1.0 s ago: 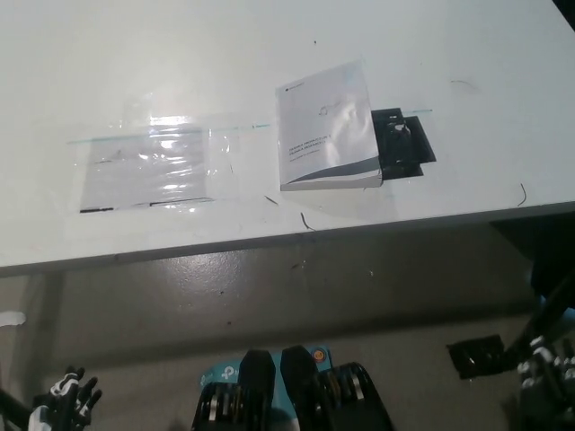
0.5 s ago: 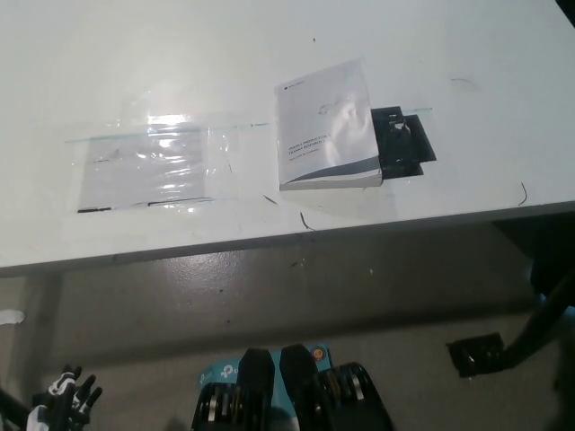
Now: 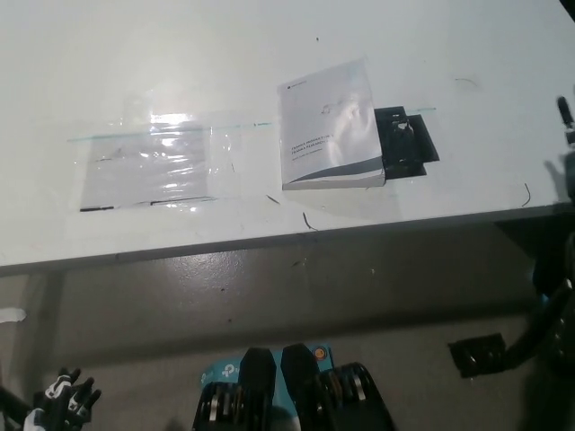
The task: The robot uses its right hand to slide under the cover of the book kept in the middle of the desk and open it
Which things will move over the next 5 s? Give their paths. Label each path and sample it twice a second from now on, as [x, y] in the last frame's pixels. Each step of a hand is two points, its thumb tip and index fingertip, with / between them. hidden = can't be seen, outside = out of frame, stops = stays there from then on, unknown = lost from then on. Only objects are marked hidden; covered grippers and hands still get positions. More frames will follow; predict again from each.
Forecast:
white paperback book: [327, 129] [327, 129] [327, 129] [327, 129] [327, 129] [326, 123] [304, 121] [310, 121] stops
left robot hand: [64, 371]/[78, 371] [61, 363]/[74, 364] [62, 360]/[75, 361] [61, 360]/[75, 361] [63, 360]/[76, 361] [65, 361]/[80, 362] [69, 359]/[84, 360] [73, 339]/[87, 341] [74, 336]/[88, 338] [73, 345]/[88, 347] [73, 359]/[87, 362]
right robot hand: outside [477, 85]/[514, 98] [405, 93]/[441, 101] [372, 94]/[408, 101] [349, 113]/[385, 123] [302, 104]/[352, 107] [233, 138]/[282, 101] [253, 161]/[297, 108] [254, 170]/[295, 110] [269, 156]/[313, 99] [374, 90]/[427, 49]

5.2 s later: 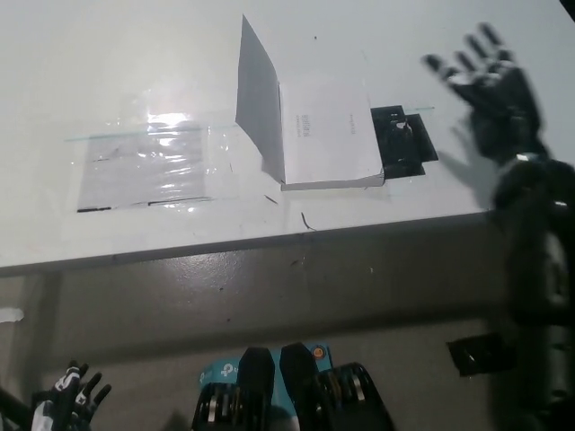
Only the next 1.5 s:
left robot hand: [73, 363]/[86, 366] [73, 369]/[87, 371] [74, 377]/[88, 379] [76, 379]/[90, 381]
right robot hand: [427, 59]/[483, 25] [535, 89]/[564, 85] outside outside

